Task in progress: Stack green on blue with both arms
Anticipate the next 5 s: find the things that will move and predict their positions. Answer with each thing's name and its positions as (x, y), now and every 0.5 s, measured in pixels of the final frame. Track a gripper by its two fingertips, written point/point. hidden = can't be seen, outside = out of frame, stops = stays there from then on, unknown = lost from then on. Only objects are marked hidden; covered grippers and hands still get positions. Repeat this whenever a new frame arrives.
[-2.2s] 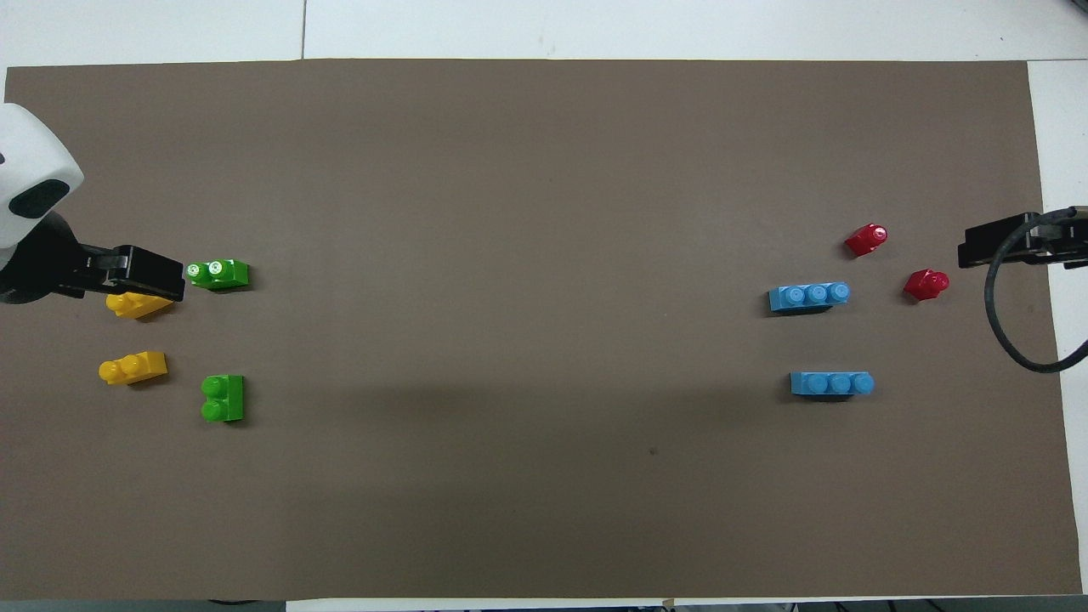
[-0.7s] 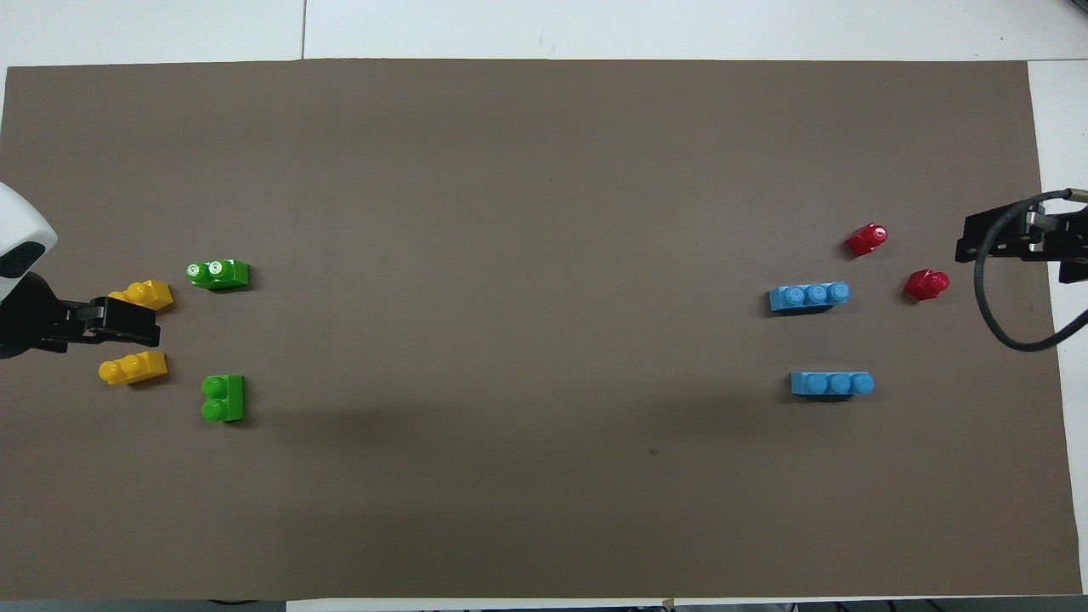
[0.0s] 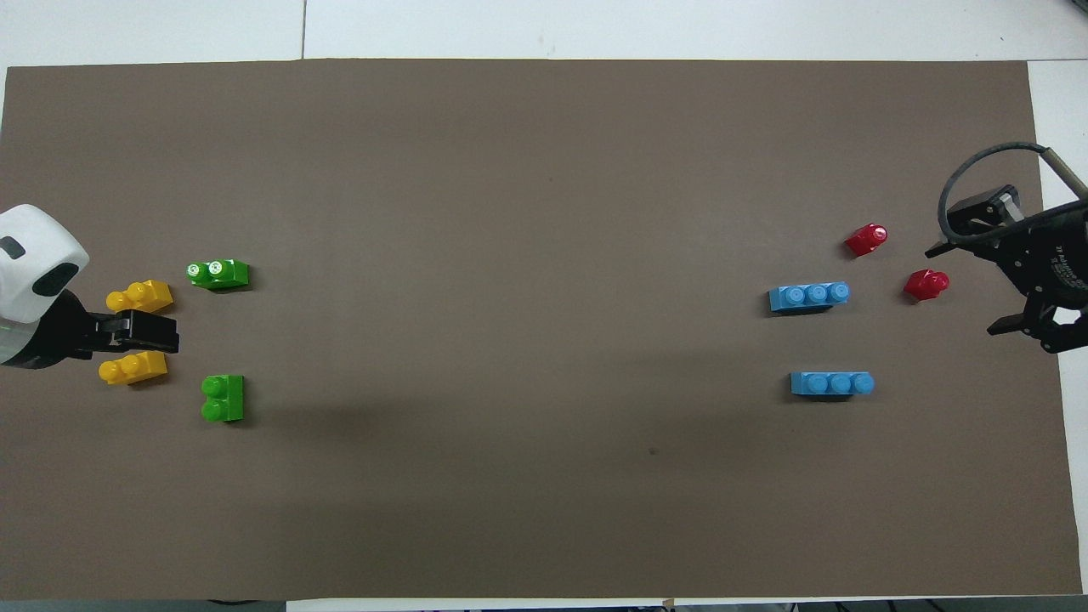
green toy brick: (223, 398) (223, 398) (223, 398) (223, 398) (223, 398) (223, 398) (219, 394) (209, 381) (206, 368) (219, 351) (250, 341)
long blue toy brick: (809, 297) (809, 297) (809, 297) (809, 297) (809, 297) (809, 297) (809, 296) (807, 288) (787, 265) (661, 240) (558, 294)
robot's left gripper: (169, 341)/(87, 348) (195, 368)/(123, 378) (224, 394)/(157, 403) (237, 394)/(174, 402) (247, 393)/(190, 400) (247, 397)/(198, 403) (236, 399)/(214, 401) (218, 381)/(195, 386) (220, 364)/(196, 372) (234, 339)/(212, 352) (254, 328)/(235, 345)
robot's right gripper: (997, 321)/(936, 251) (964, 324)/(931, 251) (893, 307)/(876, 239) (874, 310)/(859, 246) (851, 322)/(835, 262) (841, 324)/(826, 266) (826, 314)/(817, 272) (817, 302)/(813, 281) (807, 273)/(804, 250) (667, 256)/(666, 231) (564, 309)/(563, 284)

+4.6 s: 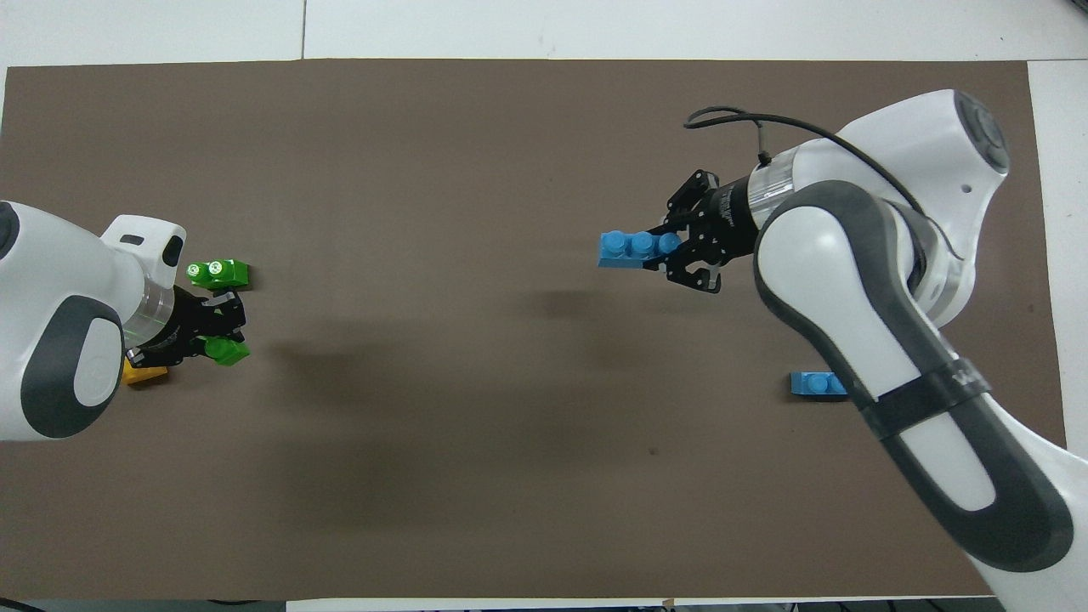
green toy brick: (221, 347) (256, 340) (287, 337) (320, 319) (353, 297) (406, 297) (457, 302) (473, 306) (490, 315) stops
long blue toy brick: (639, 248) (541, 303) (527, 301) (518, 309) (510, 319) stops
robot's left gripper: (236, 334)/(214, 348) (263, 327)/(245, 346) (297, 323)/(287, 346) (303, 288)/(300, 313) (345, 285)/(350, 309) (400, 275)/(406, 300) (459, 295)/(464, 319) (471, 294)/(475, 317) (498, 307)/(499, 330) stops
robot's right gripper: (645, 265)/(645, 240) (554, 314)/(553, 289) (535, 314)/(536, 290) (515, 334)/(515, 311) stops

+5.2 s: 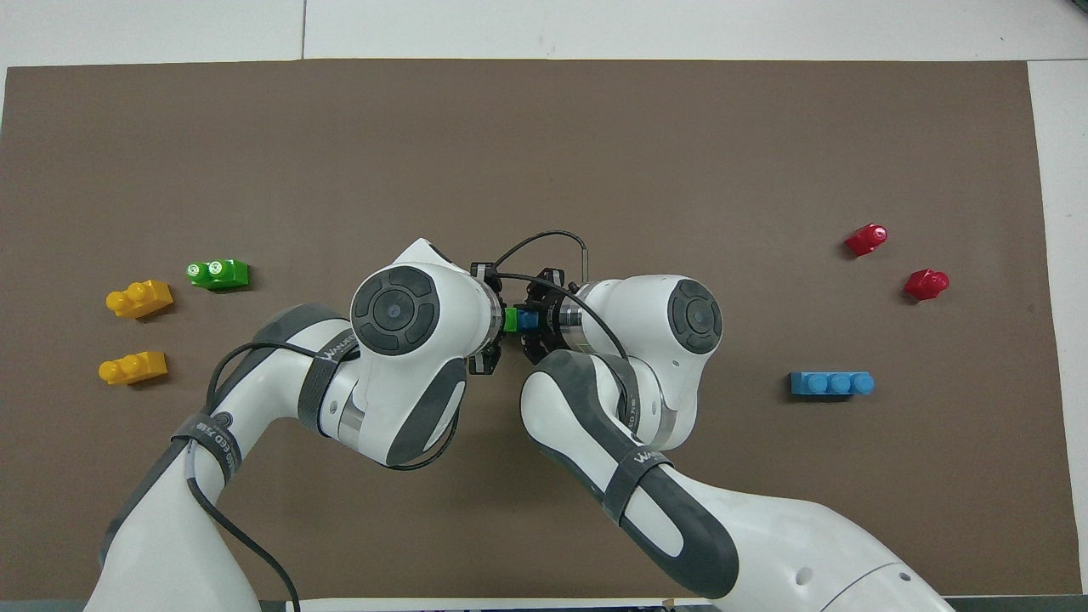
robot's left gripper: (498, 306)/(498, 329) (499, 307)/(498, 329) (500, 306)/(498, 329) (485, 279)/(480, 335) (455, 249)/(451, 315) (340, 241)/(319, 313) (213, 261)/(157, 325) (179, 302)/(97, 340) (154, 310)/(70, 343) (156, 318)/(71, 351) (137, 333)/(49, 352)
robot's right gripper: (517, 331)/(518, 309) (517, 331)/(518, 309) (517, 335)/(519, 305) (521, 349)/(523, 290) (529, 341)/(533, 281) (561, 329)/(566, 267) (668, 311)/(662, 240) (792, 319)/(758, 248) (896, 308)/(827, 266) (969, 300)/(883, 295) (996, 298)/(906, 299)

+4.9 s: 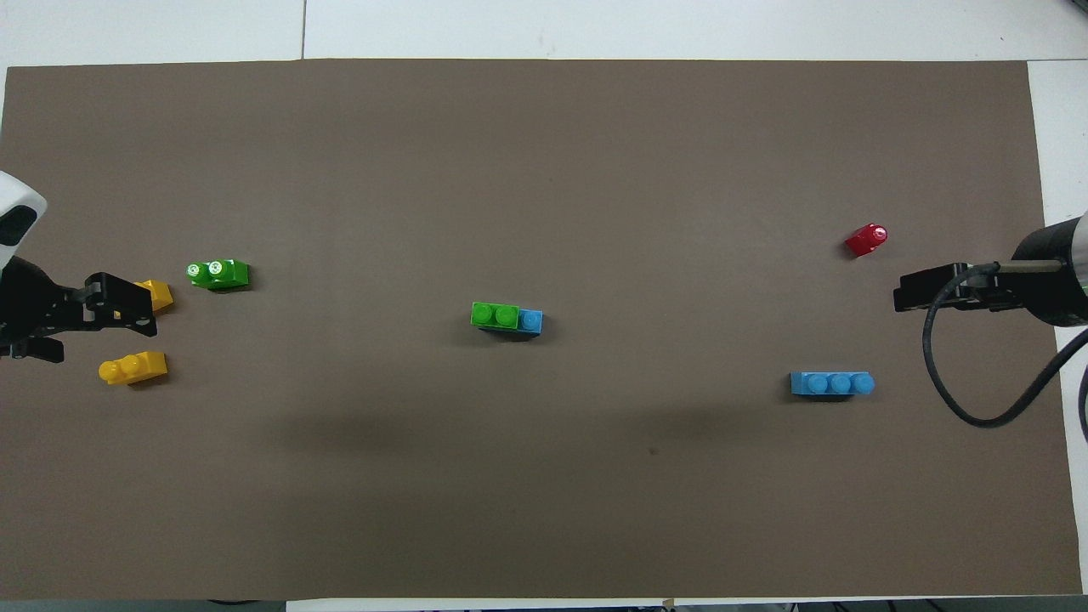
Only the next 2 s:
robot's left gripper: (141, 330)/(53, 352) (144, 322)/(56, 338) (152, 319)/(64, 333) (153, 306)/(63, 318) (152, 298)/(62, 310)
robot's right gripper: (993, 298)/(904, 299) (997, 293)/(907, 294) (1001, 281)/(910, 282) (1014, 280)/(921, 281) (1020, 280)/(927, 281)

